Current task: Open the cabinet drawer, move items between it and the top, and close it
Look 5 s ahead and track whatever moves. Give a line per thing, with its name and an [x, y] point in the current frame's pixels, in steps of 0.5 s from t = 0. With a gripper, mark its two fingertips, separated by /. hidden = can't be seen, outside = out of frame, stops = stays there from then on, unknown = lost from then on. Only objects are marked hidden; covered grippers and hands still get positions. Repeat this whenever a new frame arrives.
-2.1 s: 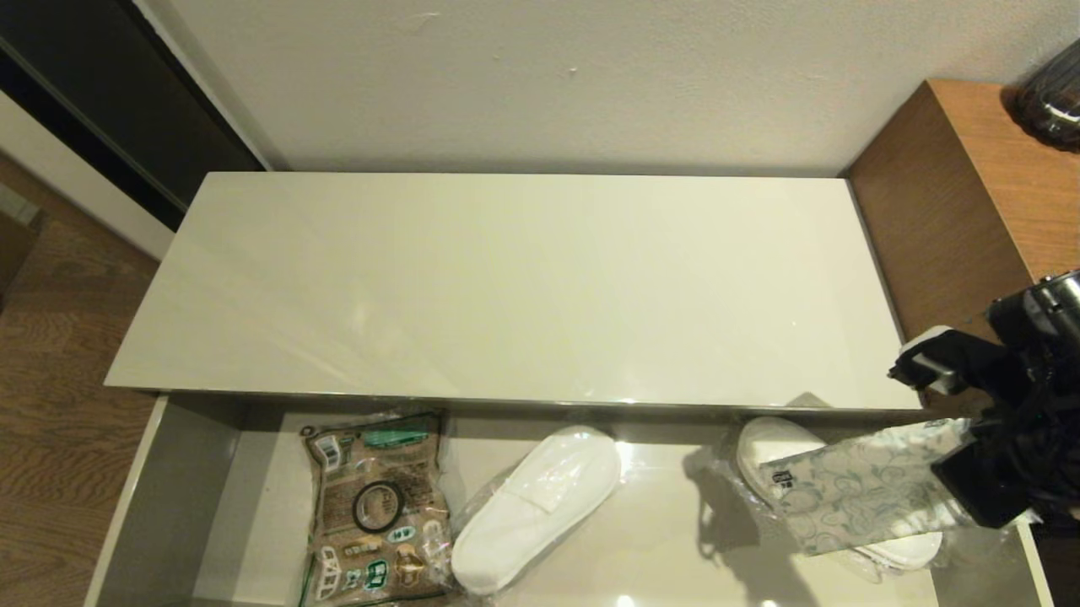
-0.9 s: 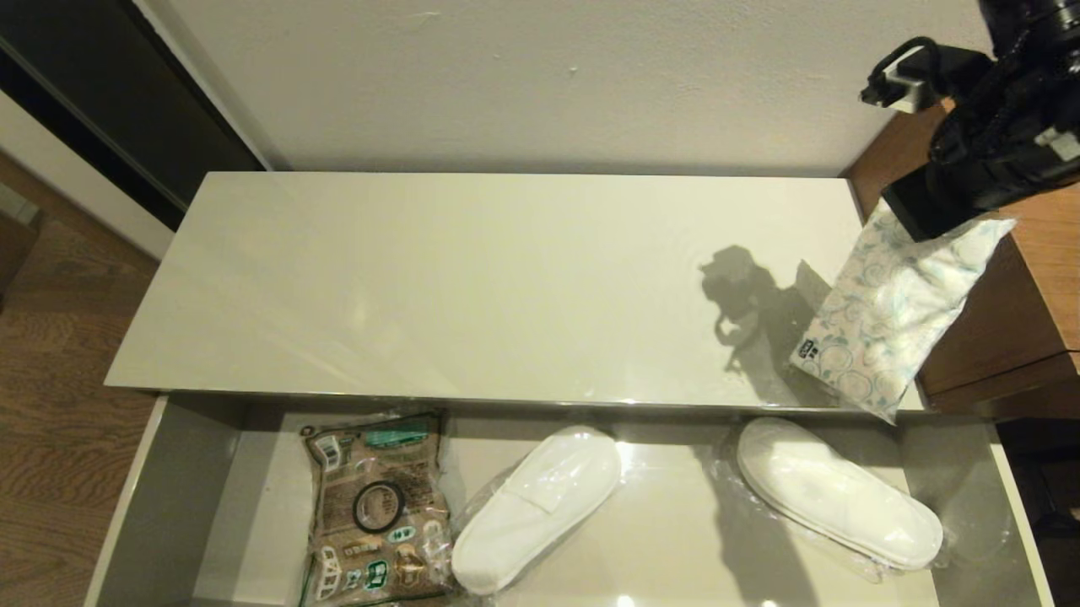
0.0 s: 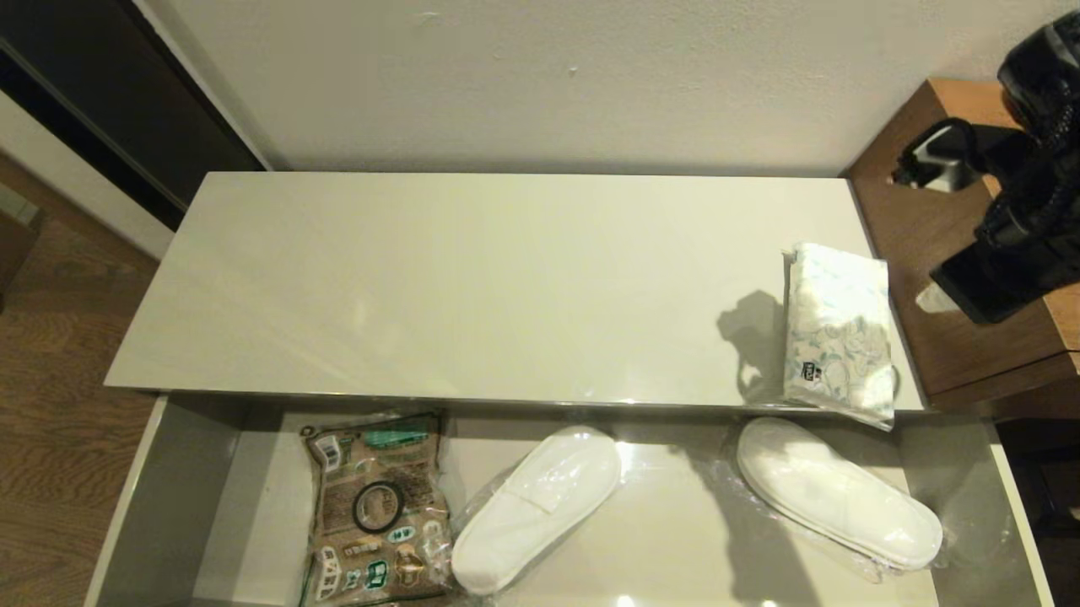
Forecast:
robot's right gripper: [918, 306]/[965, 274] [1026, 452]/[1028, 449] [1039, 509]/[1040, 506] [970, 515]/[971, 511] [937, 576]/[938, 573] outside [815, 558]/[817, 557] [830, 521]/[832, 520] [814, 512]/[844, 494] [802, 536]/[852, 500] [798, 542]/[851, 502]

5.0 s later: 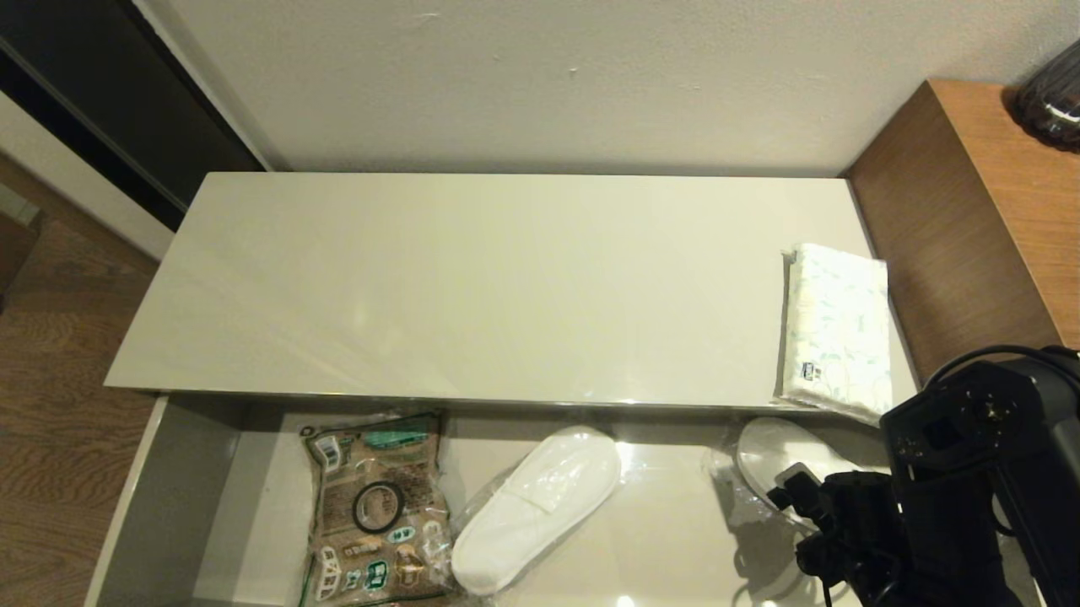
white tissue pack: [839, 334] [839, 334] [839, 334] [839, 334] [839, 334] [839, 330] [842, 293] [827, 268] stops
wrapped white slippers: [837, 496] [834, 492] [837, 495] [836, 505] [828, 505] [798, 460] [796, 450] [790, 484] stops
robot's right gripper: [798, 542]/[851, 502] [796, 528]/[848, 490] [823, 533]/[842, 518] [861, 545]/[863, 544] [863, 532]/[864, 531] [822, 459]/[823, 457] [820, 425]/[822, 424] [838, 466]/[839, 464] [849, 521]/[867, 495] [809, 537]/[841, 484] [768, 522]/[804, 466]

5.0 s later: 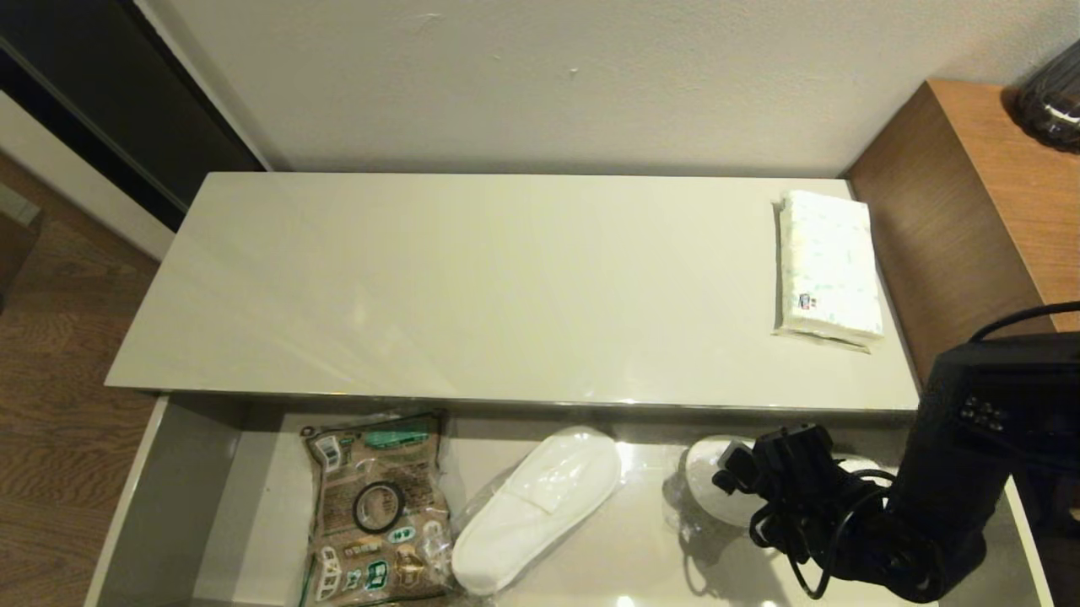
wrapped white slippers: [790, 484] [789, 480] [789, 473] [801, 484] [817, 497] [829, 497] [823, 485] [818, 415] [767, 296] [706, 248] [692, 258]
robot's right gripper: [768, 522]/[804, 466] [752, 515]/[785, 460] [755, 499]/[775, 469] [793, 514]/[794, 512] [820, 524]/[821, 522] [828, 521]/[829, 519] [826, 523]/[827, 521] [826, 475]/[828, 473] [773, 300]/[775, 298] [679, 270]/[694, 259] [693, 307]/[746, 264]

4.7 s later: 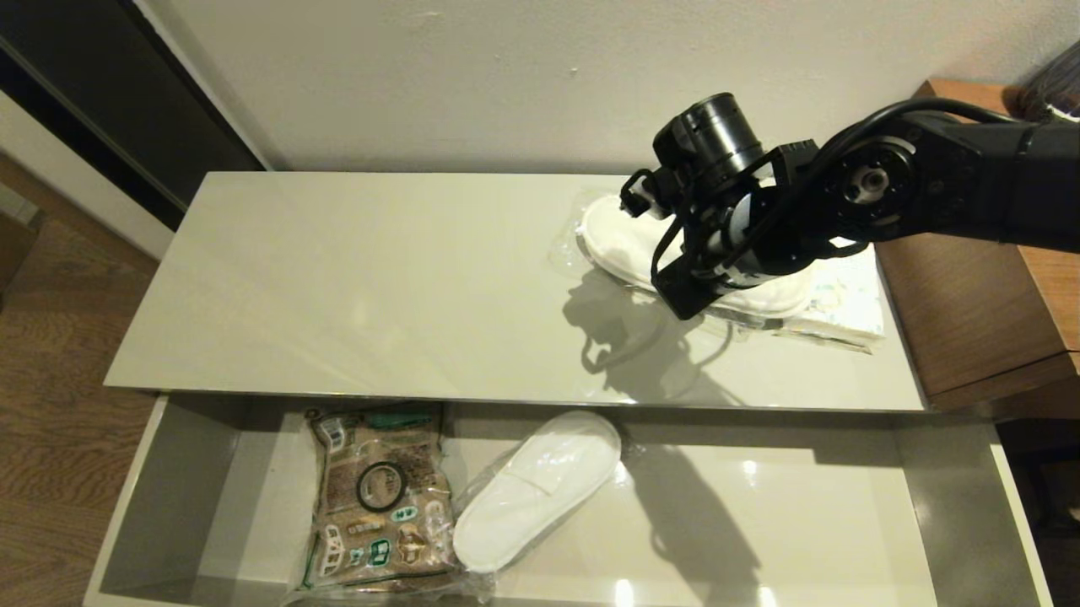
glossy cabinet drawer: [567, 509] [567, 509] [567, 509] [567, 509] [567, 509] [567, 509] [567, 509] [567, 508] [566, 493] [563, 464] [559, 431]
robot's right gripper: [670, 287]/[700, 264] [720, 335]/[785, 285] [849, 508]/[889, 490] outside outside outside outside outside outside [749, 491]/[752, 491] [763, 453]/[766, 454]

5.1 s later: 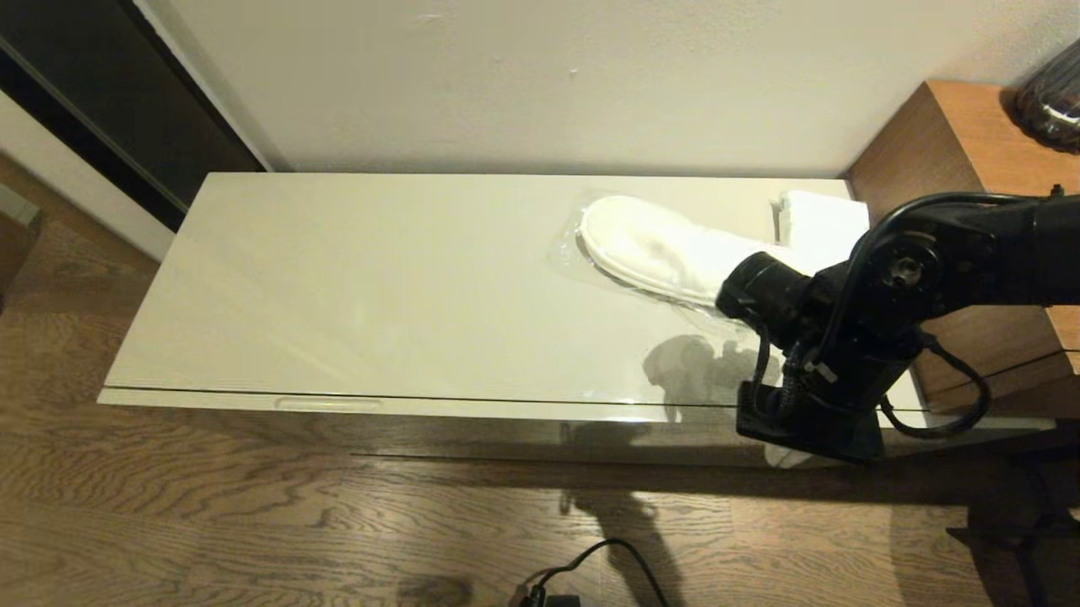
robot's right gripper: [767, 461]/[770, 462] [835, 516]/[839, 517] [879, 555]/[882, 556] outside outside outside outside outside stops

